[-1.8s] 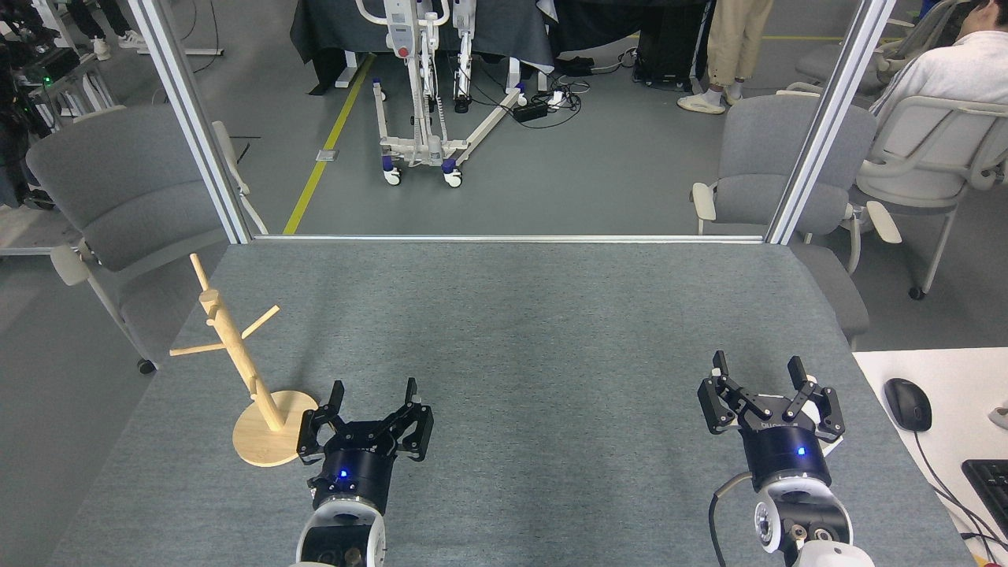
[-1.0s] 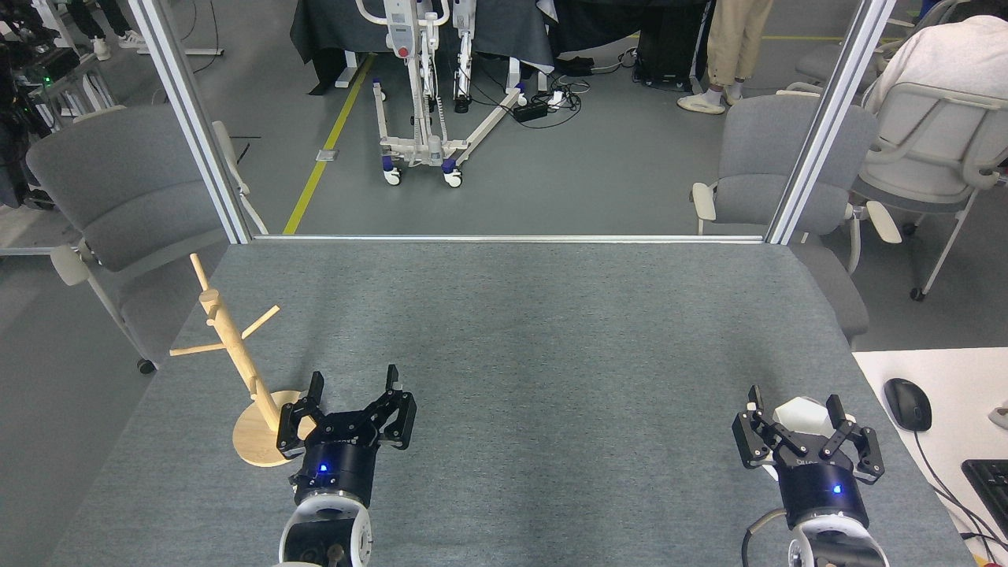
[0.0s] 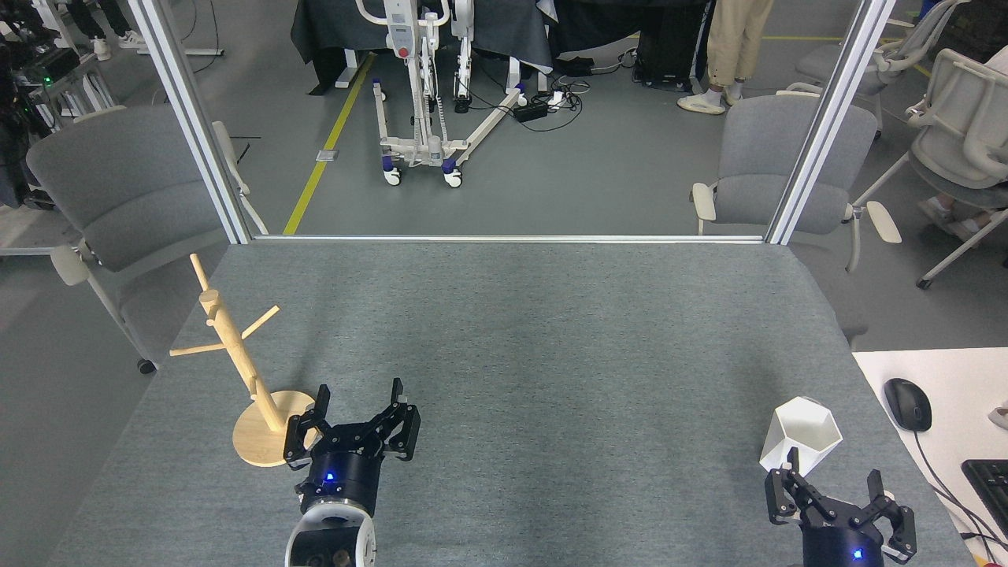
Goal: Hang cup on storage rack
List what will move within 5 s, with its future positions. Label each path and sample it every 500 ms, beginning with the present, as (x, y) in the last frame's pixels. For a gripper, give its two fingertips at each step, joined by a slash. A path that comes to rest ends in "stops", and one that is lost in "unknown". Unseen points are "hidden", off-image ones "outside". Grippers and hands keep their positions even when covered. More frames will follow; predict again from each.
robot's right gripper: (873, 477)/(798, 456) (863, 484)/(790, 464) (854, 465)/(783, 447) (852, 455)/(782, 437) (854, 450)/(783, 432) (859, 449)/(788, 431) (857, 452)/(787, 434) (850, 443)/(781, 426) (851, 444)/(782, 426) (854, 437)/(785, 421) (846, 436)/(778, 420)

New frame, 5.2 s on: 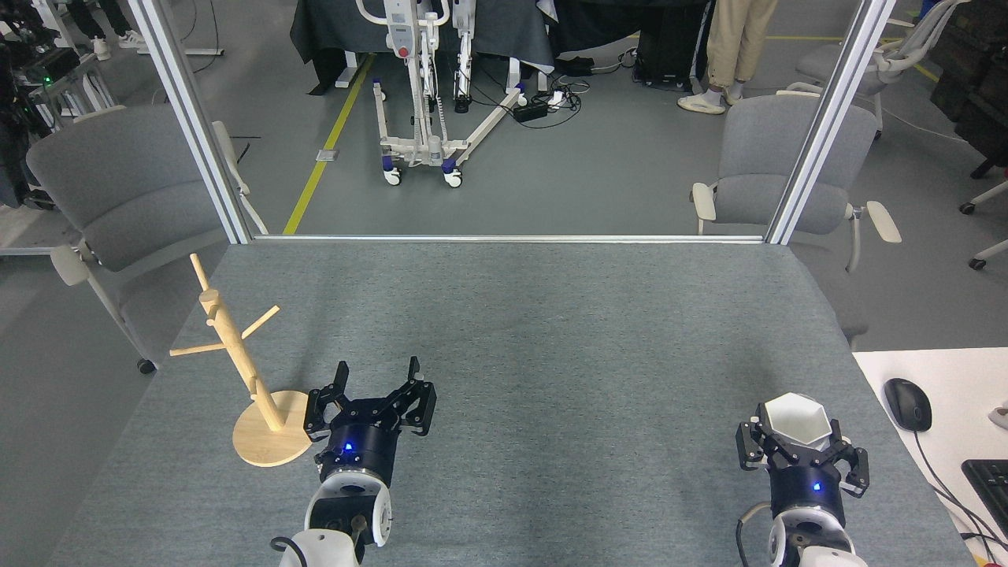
white hexagonal cup: (794, 433) (794, 433) (794, 433) (794, 433) (791, 431) (787, 419) (812, 357) (804, 306) (767, 281) (722, 283) (670, 297)
robot's left gripper: (349, 363)/(413, 359) (368, 361)/(432, 359) (367, 364)/(431, 362) (367, 364)/(431, 362) (365, 363)/(430, 361) (365, 363)/(429, 360) (388, 365)/(452, 367) (478, 396)/(541, 418) (525, 357)/(585, 390) (595, 329)/(653, 377) (616, 301)/(673, 351)
robot's right gripper: (833, 426)/(766, 412) (831, 424)/(764, 411) (830, 424)/(764, 411) (832, 416)/(767, 403) (809, 405)/(784, 400) (798, 396)/(777, 393) (826, 337)/(811, 335) (827, 276)/(816, 274) (783, 239)/(775, 237) (736, 247)/(729, 245) (664, 270)/(658, 269)

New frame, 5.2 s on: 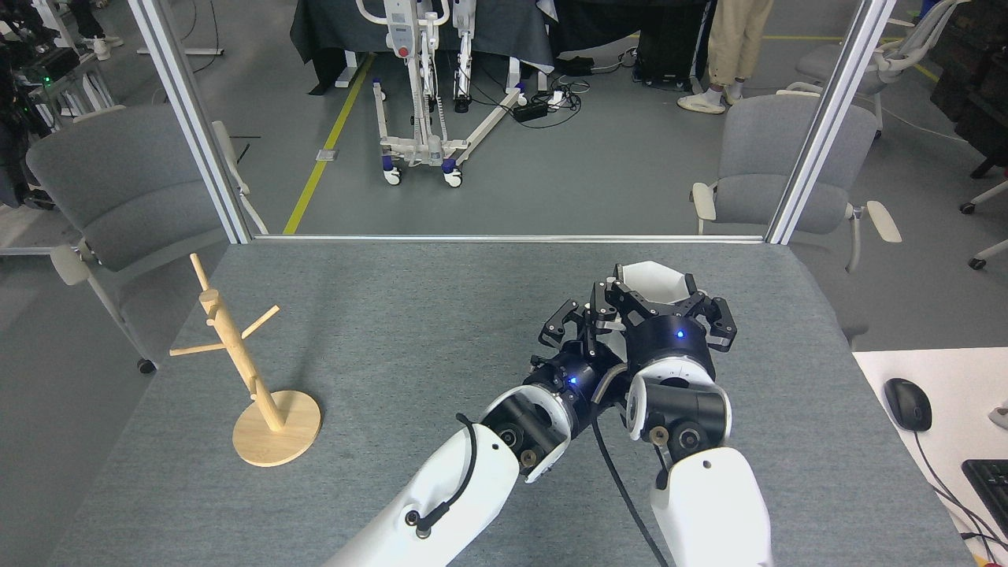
white hexagonal cup: (647, 304) (635, 308) (632, 313) (631, 315) (630, 316) (629, 318) (634, 319) (636, 325) (598, 341) (494, 359) (376, 398)
robot's left gripper: (619, 306)/(674, 357) (613, 315)/(667, 359) (626, 321)/(660, 347) (642, 332)/(642, 332) (640, 331)/(640, 331) (638, 334)/(638, 334) (642, 334)/(642, 334) (641, 340)/(641, 340) (612, 349)/(612, 349) (506, 373)/(506, 373) (386, 401)/(386, 401)
robot's right gripper: (656, 276)/(650, 275) (641, 281)/(636, 280) (639, 288)/(634, 288) (639, 290)/(634, 289) (639, 291)/(632, 290) (657, 299)/(613, 294) (674, 291)/(603, 280) (695, 252)/(620, 237) (884, 265)/(819, 223) (910, 373)/(845, 346) (821, 407)/(753, 397)

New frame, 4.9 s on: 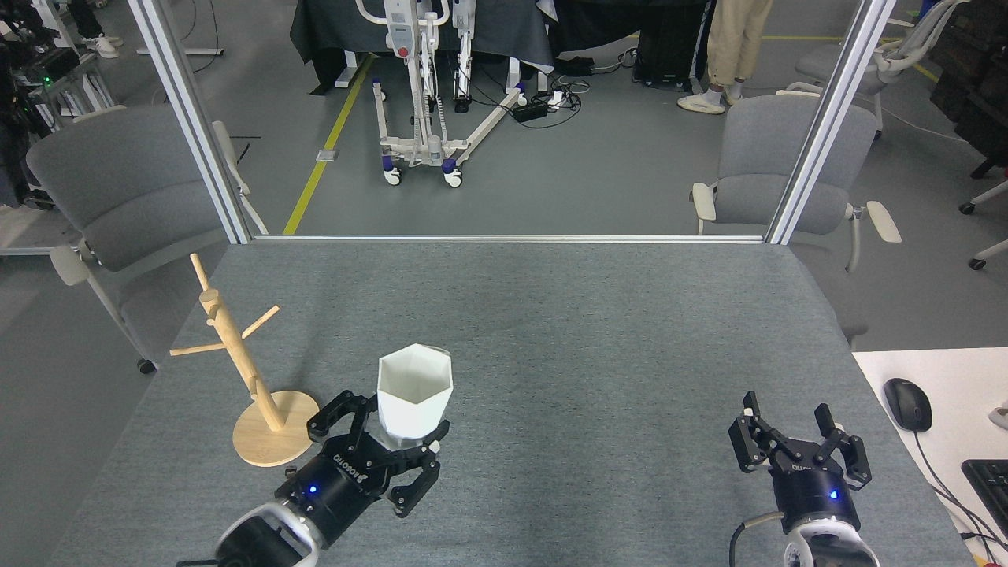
white hexagonal cup: (414, 392) (259, 414) (166, 412) (144, 402) (157, 390) (177, 392) (163, 386) (131, 395) (143, 376) (167, 382) (189, 386)
robot's left gripper: (426, 401)/(426, 401) (284, 418)/(284, 418) (187, 410)/(187, 410) (172, 400)/(172, 400) (181, 388)/(181, 388) (200, 393)/(200, 393) (191, 386)/(191, 386) (155, 396)/(155, 396) (164, 376)/(164, 376) (186, 384)/(186, 384) (203, 388)/(203, 388)
robot's right gripper: (819, 409)/(753, 399) (826, 400)/(758, 389) (807, 386)/(738, 379) (801, 393)/(730, 387) (790, 391)/(721, 384) stops

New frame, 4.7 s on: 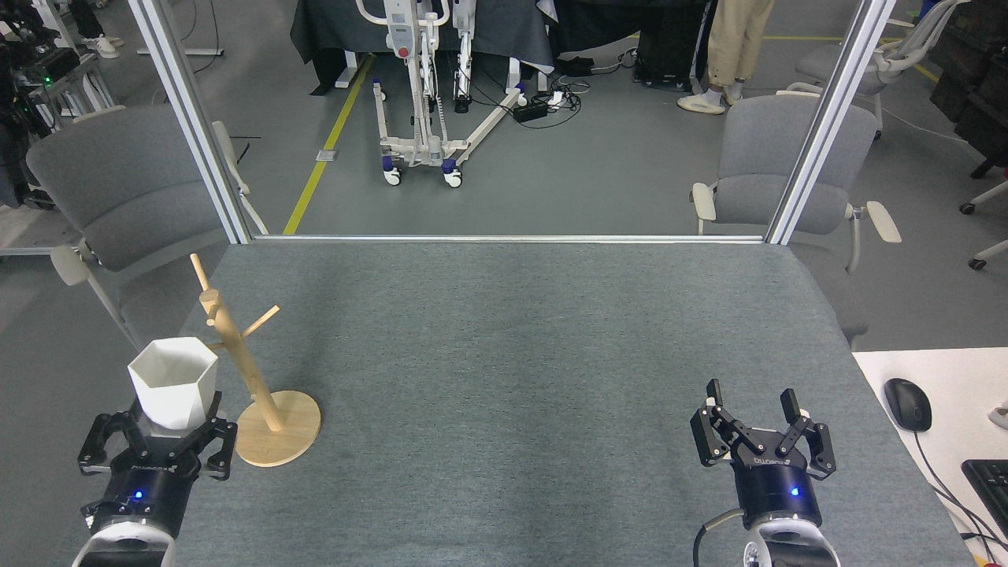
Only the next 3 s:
white hexagonal cup: (175, 383) (195, 387) (193, 379) (202, 395) (210, 391) (225, 401) (228, 394)
robot's left gripper: (191, 384)/(191, 384) (208, 390)/(208, 390) (163, 383)/(239, 391) (168, 396)/(242, 403) (181, 411)/(252, 418) (311, 424)/(373, 437) (407, 364)/(468, 378)

